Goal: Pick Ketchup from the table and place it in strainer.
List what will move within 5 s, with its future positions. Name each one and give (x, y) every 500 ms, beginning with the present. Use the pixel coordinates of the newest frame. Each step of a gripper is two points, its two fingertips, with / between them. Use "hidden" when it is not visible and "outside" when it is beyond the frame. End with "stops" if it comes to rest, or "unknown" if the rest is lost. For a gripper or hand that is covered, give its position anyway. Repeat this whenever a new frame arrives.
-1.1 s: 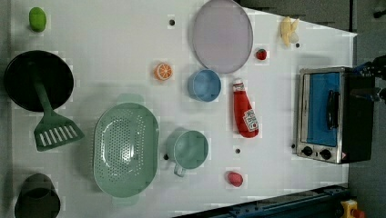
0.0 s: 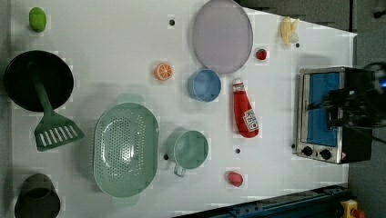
red ketchup bottle: (245, 111) (245, 111) (245, 111) (245, 111) (262, 108) (280, 105) (275, 103) (244, 107) (154, 144) (121, 157) (121, 157)
robot gripper: (306, 108)/(327, 123) (284, 112)/(300, 122) (262, 116)/(273, 121) (240, 120)/(245, 119) (254, 118)/(259, 118) (270, 116)/(275, 117) (263, 117)/(267, 119) (227, 125)/(232, 127) (140, 158)/(144, 159) (134, 155)/(139, 154) (208, 130)/(213, 136)

